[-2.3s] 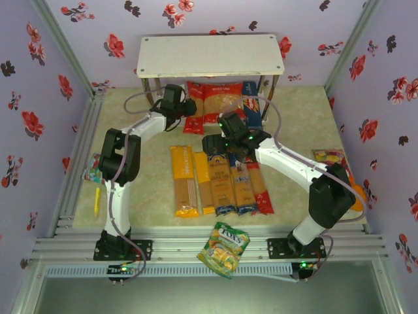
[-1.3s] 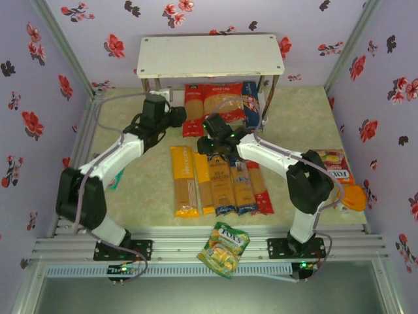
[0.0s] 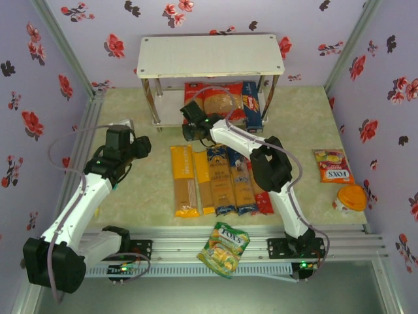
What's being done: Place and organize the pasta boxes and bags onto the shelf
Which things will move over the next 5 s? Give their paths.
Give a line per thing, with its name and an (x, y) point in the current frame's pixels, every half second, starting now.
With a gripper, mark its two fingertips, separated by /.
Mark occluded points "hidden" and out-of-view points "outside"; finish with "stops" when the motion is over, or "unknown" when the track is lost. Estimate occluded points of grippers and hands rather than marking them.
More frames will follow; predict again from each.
red spaghetti bag: (257, 181) (257, 181) (257, 181) (257, 181) (257, 181) (257, 181) (255, 181) (264, 180) (250, 157) (193, 163) (176, 168)
robot's left gripper: (134, 144)/(145, 141) (134, 144)/(145, 141) (133, 146)/(145, 143) (146, 164)/(155, 162) (161, 170)/(171, 168) (162, 167)/(172, 165) (162, 165)/(172, 163) (161, 164)/(171, 162) (152, 162)/(163, 159) (146, 166)/(158, 163) (146, 170)/(158, 167)
robot's right gripper: (189, 133)/(194, 133) (188, 129)/(194, 128) (183, 134)/(198, 131) (226, 132)/(242, 133) (251, 172)/(268, 174) (249, 181)/(268, 184) (249, 183)/(259, 185) (262, 181)/(266, 182) (246, 162)/(250, 162) (188, 167)/(191, 167) (176, 171)/(180, 171)

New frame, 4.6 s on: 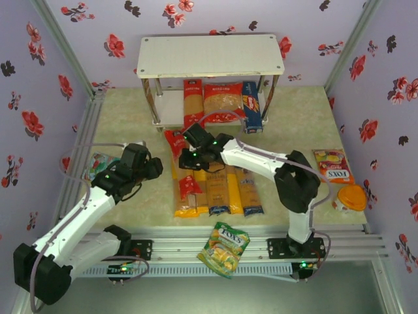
red spaghetti bag: (182, 164) (175, 169) (169, 172) (162, 175) (162, 175) (162, 171) (161, 157) (161, 143) (166, 128) (171, 112) (173, 104)
robot's left gripper: (146, 167)/(157, 164) (146, 171)/(158, 168) (149, 179)/(162, 175) (153, 185)/(168, 180) (153, 189)/(170, 183) (162, 183)/(163, 182) (157, 180)/(160, 179) (159, 156)/(162, 155) (168, 126)/(170, 126) (171, 117)/(173, 117) (170, 116)/(172, 115)
robot's right gripper: (182, 166)/(185, 166) (172, 170)/(180, 171) (176, 150)/(192, 151) (201, 132)/(220, 133) (207, 133)/(226, 134) (208, 131)/(227, 133) (213, 129)/(232, 131) (217, 129)/(236, 131) (227, 126)/(246, 129) (232, 124)/(251, 128) (233, 123)/(251, 127)

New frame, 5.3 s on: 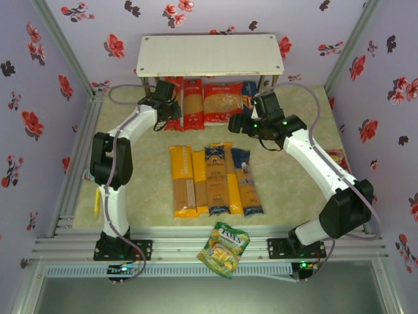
robot's left gripper: (171, 113)/(174, 112) (171, 111)/(175, 111) (165, 112)/(180, 110) (166, 108)/(182, 106) (140, 129)/(155, 124) (134, 127)/(151, 119) (141, 113)/(156, 107) (147, 108)/(157, 105) (153, 105)/(153, 105) stops
robot's right gripper: (233, 125)/(252, 129) (235, 127)/(253, 131) (237, 129)/(256, 134) (241, 130)/(261, 135) (257, 137)/(276, 144) (263, 124)/(281, 132) (265, 107)/(281, 116) (267, 97)/(281, 106) (268, 99)/(269, 100) (267, 99)/(270, 101) (268, 102)/(271, 103)

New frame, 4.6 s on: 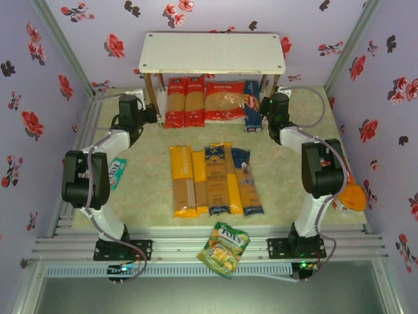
red spaghetti bag: (195, 101) (196, 103) (196, 103) (196, 103) (197, 103) (197, 103) (197, 111) (197, 117) stops
red spaghetti bag: (176, 103) (177, 103) (177, 103) (178, 103) (178, 103) (178, 103) (177, 113) (176, 119) stops
white two-tier shelf: (212, 77) (213, 78) (214, 78) (214, 78) (214, 78) (214, 78) (215, 86) (214, 93) stops
wide red pasta bag: (225, 101) (226, 103) (226, 103) (227, 103) (227, 103) (227, 103) (228, 109) (227, 115) stops
blue Barilla pasta box: (253, 106) (253, 109) (254, 109) (254, 109) (254, 109) (254, 109) (256, 114) (257, 120) stops
robot's left gripper: (154, 108)/(154, 108) (153, 109)/(153, 109) (151, 104)/(161, 104) (152, 98)/(157, 98) (156, 91)/(157, 92) (155, 94)/(157, 94) (155, 104)/(157, 104) (153, 111)/(155, 111) (150, 118)/(160, 118) (144, 124)/(155, 124) (163, 153)/(172, 152)
robot's right gripper: (268, 100)/(270, 101) (269, 103)/(272, 104) (269, 103)/(272, 105) (269, 103)/(272, 104) (269, 102)/(272, 104) (269, 103)/(272, 104) (271, 108)/(275, 109) (272, 114)/(275, 116) (269, 115)/(280, 120) (271, 109)/(287, 116) (260, 144)/(279, 146)

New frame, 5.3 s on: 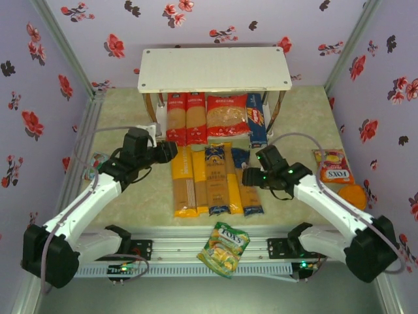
blue Ankara spaghetti bag: (247, 182) (248, 182) (249, 181) (251, 184) (261, 157) (272, 71) (271, 55) (268, 58) (267, 60) (265, 65) (265, 65)
robot's left gripper: (167, 148)/(175, 146) (169, 147)/(178, 145) (170, 145)/(178, 143) (170, 144)/(178, 142) (168, 132)/(176, 130) (165, 129)/(173, 128) (164, 131)/(172, 130) (164, 131)/(173, 130) (163, 131)/(172, 130) (161, 131)/(170, 129) (161, 139)/(172, 138)
robot's right gripper: (247, 178)/(265, 181) (240, 189)/(259, 192) (245, 194)/(257, 195) (249, 197)/(254, 198) (255, 179)/(260, 179) (266, 101)/(273, 101) (269, 75)/(276, 75) (265, 79)/(272, 78) (264, 76)/(272, 76) (262, 71)/(274, 71) (254, 66)/(278, 67)

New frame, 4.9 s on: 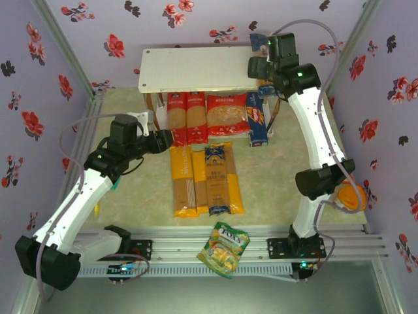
navy and gold spaghetti bag: (217, 181) (217, 181) (217, 181) (217, 181) (217, 181) (217, 181) (217, 181) (217, 180) (218, 164) (232, 98) (243, 52)
robot's left gripper: (160, 137)/(171, 135) (168, 157)/(179, 157) (170, 181)/(181, 180) (168, 181)/(181, 178) (166, 179)/(178, 175) (163, 179)/(174, 174) (161, 178)/(172, 173) (161, 176)/(171, 172) (162, 163)/(172, 159) stops
robot's right gripper: (255, 66)/(278, 68) (271, 49)/(297, 52) (225, 160)/(245, 153) (210, 195)/(231, 191) (201, 195)/(224, 190) (205, 196)/(228, 191) (209, 194)/(227, 191) (216, 193)/(220, 192) (221, 180)/(224, 179) (241, 136)/(246, 134) (242, 78)/(247, 76)

